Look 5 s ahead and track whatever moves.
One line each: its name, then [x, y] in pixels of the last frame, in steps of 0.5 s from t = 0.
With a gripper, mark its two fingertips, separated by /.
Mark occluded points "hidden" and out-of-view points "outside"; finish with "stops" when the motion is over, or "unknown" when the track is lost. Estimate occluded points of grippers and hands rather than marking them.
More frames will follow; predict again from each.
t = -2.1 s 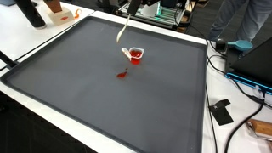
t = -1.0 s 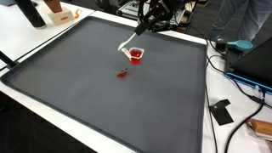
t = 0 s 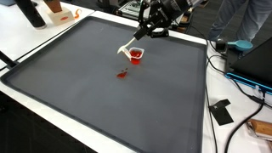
white plastic spoon: [125, 46] [123, 45] [120, 42] [119, 38] [119, 35] [120, 35] [122, 35] [123, 40] [123, 48] [126, 52] [133, 50]
gripper: [135, 36]/[137, 38] [133, 34]/[135, 36] [129, 29]/[132, 31] [125, 21]/[128, 23] [122, 16]/[125, 18] [120, 16]/[124, 17] [121, 17]/[125, 18] [123, 20]/[126, 21] [117, 32]/[120, 31] [117, 40]/[120, 39] [125, 39]/[127, 38]

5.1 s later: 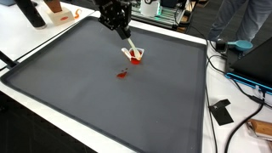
white plastic spoon: [135, 50] [136, 48] [134, 48] [129, 46] [125, 40] [124, 34] [123, 28] [123, 26] [125, 28] [130, 35] [132, 41]
gripper: [126, 38]/[128, 37] [127, 38]/[129, 37] [125, 38]/[127, 37] [119, 35]/[122, 34] [116, 25]/[119, 24] [116, 14]/[119, 14] [117, 8]/[120, 9] [118, 6]/[121, 6] [119, 11]/[123, 12] [126, 22]/[129, 22] [130, 29]/[133, 29]

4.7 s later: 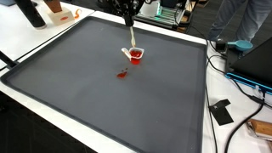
white plastic spoon: [133, 37] [132, 44] [132, 48] [133, 49] [133, 50] [132, 51] [132, 51] stops
gripper: [128, 25]/[131, 25] [130, 33]/[132, 33] [127, 38]/[129, 38] [127, 39]/[130, 39] [126, 41]/[129, 40] [125, 43]/[128, 42] [125, 42]/[127, 42] [125, 42]/[127, 41] [125, 43]/[126, 42] [124, 41]/[126, 40] [123, 41]/[125, 40]

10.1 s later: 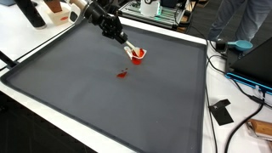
gripper: [125, 42]/[126, 41] [125, 42]/[126, 41] [123, 41]/[124, 40] [124, 41]/[125, 40] [122, 42]/[123, 41] [120, 44]/[121, 43] [123, 45]/[124, 45] [125, 45]/[126, 45] [125, 44]/[126, 44] stops

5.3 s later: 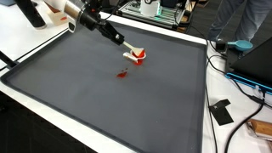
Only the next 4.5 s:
gripper: [123, 43]/[124, 42] [123, 43]/[124, 42] [123, 44]/[123, 43] [123, 46]/[124, 45] [124, 47]/[125, 46] [123, 45]/[124, 44] [124, 44]/[124, 43] [122, 44]/[122, 43] [120, 47]/[121, 46] [123, 49]/[124, 48]

